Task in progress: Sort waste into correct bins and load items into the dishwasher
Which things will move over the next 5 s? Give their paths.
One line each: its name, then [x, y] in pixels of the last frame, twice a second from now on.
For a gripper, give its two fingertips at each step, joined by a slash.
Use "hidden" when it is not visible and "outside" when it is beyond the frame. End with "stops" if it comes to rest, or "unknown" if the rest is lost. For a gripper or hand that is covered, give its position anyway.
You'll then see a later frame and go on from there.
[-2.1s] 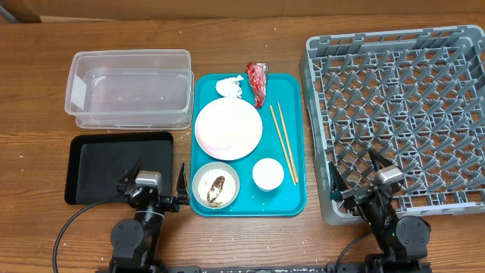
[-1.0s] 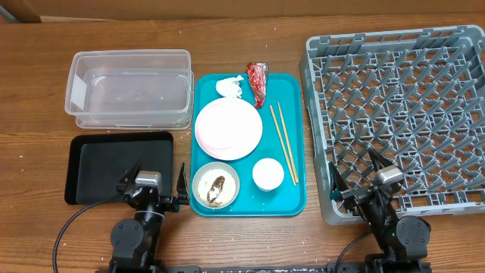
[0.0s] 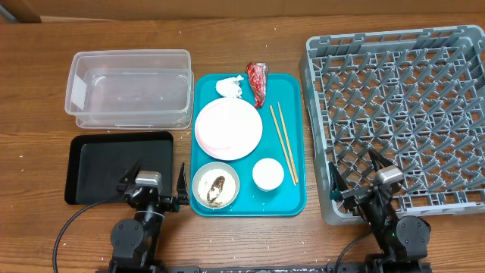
white cup: [268, 174] [268, 174] [268, 174] [268, 174] [266, 175] [263, 175] [259, 175] [251, 141] [259, 147] [270, 155] [309, 153]
robot's left gripper: [142, 161]/[183, 164] [131, 161]/[173, 162] [147, 159]/[187, 165] [166, 159]/[203, 179] [190, 143]/[221, 159] [233, 177]/[258, 184] [251, 172]/[252, 172] [237, 140]/[237, 140] [255, 147]/[255, 147] [259, 150]/[259, 152] [230, 162]/[252, 159]
robot's right gripper: [332, 163]/[370, 150] [332, 162]/[370, 150] [314, 179]/[346, 156] [321, 182]/[350, 157] [315, 166]/[339, 154] [314, 168]/[341, 169] [317, 168]/[345, 170] [315, 157]/[340, 154] [283, 172]/[293, 149] [265, 171]/[269, 154] [321, 162]/[340, 160]

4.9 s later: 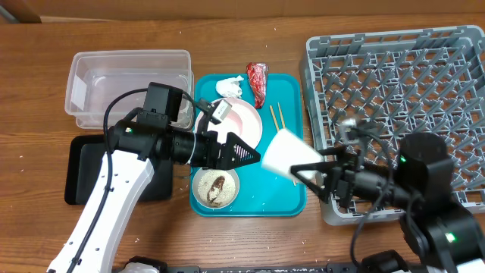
white cup: [291, 155] [360, 148] [344, 175] [343, 173] stops
grey bowl: [215, 185] [215, 185] [215, 185] [215, 185] [215, 185] [215, 182] [194, 172] [169, 159] [162, 151] [143, 148] [152, 147]
brown food scrap: [216, 190] [216, 190] [216, 190] hidden hidden hidden [180, 171] hidden [147, 171] stops
white rice: [216, 188] [216, 188] [216, 188] hidden hidden [216, 184] [195, 175] [163, 171] [154, 173] [157, 166] [158, 165]
robot's left gripper: [239, 159]/[258, 157] [221, 154]/[248, 155] [213, 171]/[241, 173] [207, 179]/[242, 186] [235, 182]/[252, 185] [239, 187]/[240, 187] [223, 176]/[224, 176] [174, 147]/[174, 147] [161, 143]/[161, 143] [137, 141]/[136, 141] [154, 142]/[154, 142]
robot's right gripper: [295, 169]/[307, 158] [354, 159]/[380, 167] [338, 166]/[376, 177] [347, 132]/[387, 141] [356, 150]/[397, 157] [355, 152]/[396, 159] stops

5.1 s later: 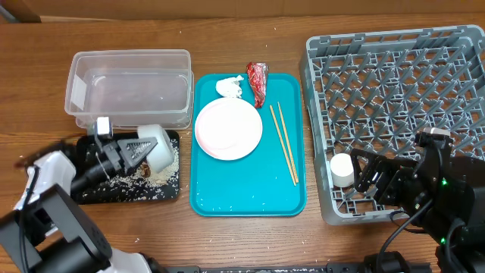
grey bowl: [156, 147] [190, 143] [223, 139] [229, 162] [229, 180] stops
red wrapper: [258, 83] [258, 83] [258, 83] [258, 83] [258, 83] [258, 83] [256, 82] [252, 81] [164, 80] hidden [172, 87]
robot's left gripper: [157, 138]/[157, 138] [231, 111]/[231, 111] [259, 136]/[259, 136] [253, 175]/[253, 175] [241, 170]/[266, 175] [250, 80]/[274, 82] [252, 86]/[274, 87] [248, 84]/[248, 84] [158, 84]/[170, 79] [207, 64]/[237, 63] [230, 89]/[235, 89]
robot's right gripper: [353, 155]/[394, 161] [353, 156]/[394, 162] [352, 160]/[393, 166] [352, 160]/[393, 167] [352, 160]/[393, 167] [352, 163]/[393, 170] [352, 165]/[393, 172] [352, 166]/[393, 174] [352, 167]/[393, 174] [352, 168]/[393, 176] [352, 171]/[392, 179]

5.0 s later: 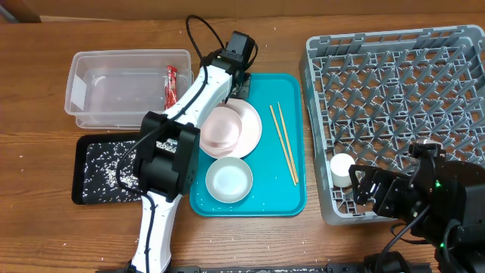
robot's left gripper: [230, 89]/[235, 89] [205, 62]/[205, 62] [153, 84]/[171, 80] [146, 104]/[198, 105] [166, 114]/[218, 123] [124, 101]/[181, 112] [113, 155]/[165, 160] [137, 166]/[180, 170] [148, 164]/[186, 166] stops
robot's right gripper: [352, 171]/[392, 179] [352, 171]/[392, 179] [352, 171]/[392, 179] [352, 171]/[392, 179] [352, 171]/[392, 179] [352, 171]/[393, 179] [352, 171]/[392, 179] [352, 171]/[392, 179] [352, 171]/[392, 179] [352, 171]/[392, 179] [340, 157]/[373, 159]

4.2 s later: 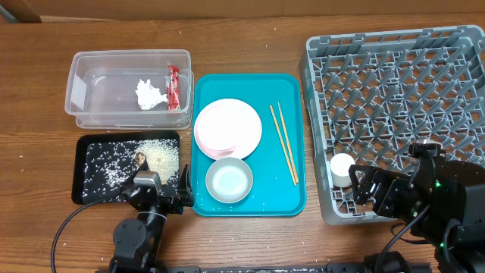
grey bowl: [229, 180] [229, 180] [229, 180] [229, 180] [229, 180] [259, 165] [355, 110] [405, 82] [407, 86] [396, 96] [383, 106]
robot's right gripper: [352, 171]/[392, 179] [352, 171]/[392, 179] [317, 163]/[348, 164] [257, 184]/[285, 178] [248, 178]/[260, 176] [272, 175]/[273, 175] [394, 125]/[395, 125] [431, 98]/[431, 98] [418, 101]/[418, 101] [416, 100]/[416, 100] [380, 111]/[401, 113]

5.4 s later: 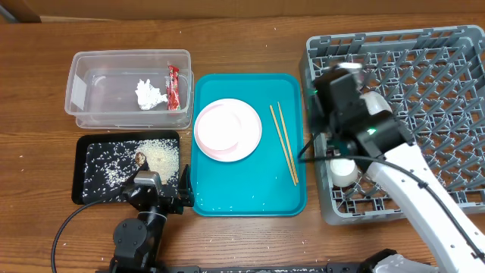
small pink dish: [219, 129] [219, 130] [237, 121] [310, 94] [460, 73] [444, 92] [436, 95] [437, 101] [431, 105] [436, 112] [435, 115]
robot's right gripper: [314, 108]/[337, 109] [239, 132]/[255, 130] [244, 140]/[245, 140] [351, 82]/[351, 82] [471, 94]/[471, 94] [449, 101]/[449, 101] [452, 100]/[452, 100] [434, 105]/[439, 105] [408, 99]/[422, 101] [402, 95]/[419, 98] [463, 106]/[481, 122]

